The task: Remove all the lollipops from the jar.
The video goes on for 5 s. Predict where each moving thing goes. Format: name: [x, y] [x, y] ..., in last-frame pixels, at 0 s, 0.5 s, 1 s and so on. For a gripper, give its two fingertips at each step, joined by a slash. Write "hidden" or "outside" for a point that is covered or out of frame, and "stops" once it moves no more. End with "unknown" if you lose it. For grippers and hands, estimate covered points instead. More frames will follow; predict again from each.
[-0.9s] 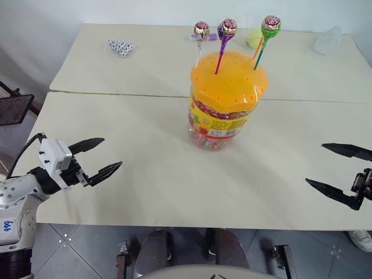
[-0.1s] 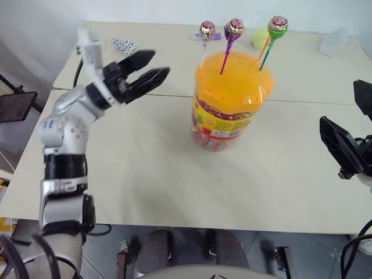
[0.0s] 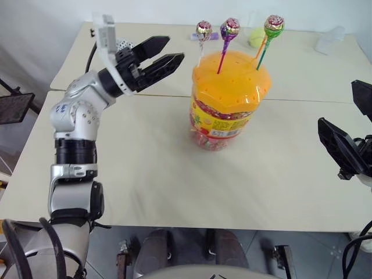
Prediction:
white lollipop: [202, 40] [206, 40] [167, 8] [107, 148] [105, 158] hidden hidden [103, 164] [102, 164] [101, 164] [99, 165]
purple lollipop: [227, 40] [231, 40] [223, 38] [235, 39] [234, 38] [228, 37] [217, 16] [154, 82] [124, 157] [126, 172] [123, 172]
green lollipop: [270, 37] [274, 37] [266, 35] [275, 37] [275, 35] [270, 34] [267, 33] [271, 34] [269, 35] [264, 34] [263, 33]
left gripper: [170, 38]/[184, 55] [202, 49]/[205, 54] [161, 0]/[164, 0] [109, 153]/[110, 155] [128, 92]/[132, 109] [186, 49]/[193, 69] [213, 14]/[217, 22] [154, 84]/[156, 85] [118, 155]/[125, 160] [117, 118]/[126, 133] [118, 70]/[125, 94]
right gripper: [352, 81]/[319, 119] [343, 89]/[311, 125] [328, 89]/[299, 128] [263, 148]/[263, 195] [309, 112]/[292, 154] [341, 93]/[313, 127] [340, 85]/[311, 119] [292, 116]/[280, 157] [270, 138]/[267, 180] [268, 91]/[256, 126] [260, 45]/[240, 65]

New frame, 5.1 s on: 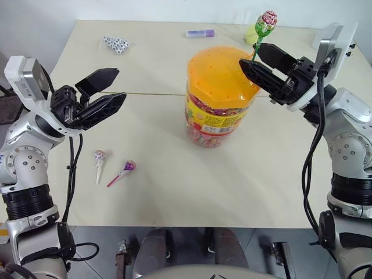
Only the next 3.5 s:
green lollipop: [263, 33] [282, 47] [327, 135] [313, 154] [299, 150] [285, 146] [290, 148] [285, 144]
orange lollipop: [262, 31] [261, 31] [261, 30] [258, 29] [258, 25] [257, 20] [325, 95] [318, 157]
left gripper: [119, 70]/[127, 94] [131, 82]/[136, 107] [160, 115]/[160, 147] [154, 107]/[156, 137] [138, 89]/[142, 113] [122, 70]/[128, 88] [155, 113]/[158, 145] [163, 128]/[163, 158]
right gripper: [259, 45]/[239, 60] [272, 58]/[268, 60] [327, 137]/[323, 141] [315, 135]/[305, 146] [282, 84]/[275, 91] [249, 34]/[246, 37] [324, 103]/[322, 106] [327, 159]/[324, 164]

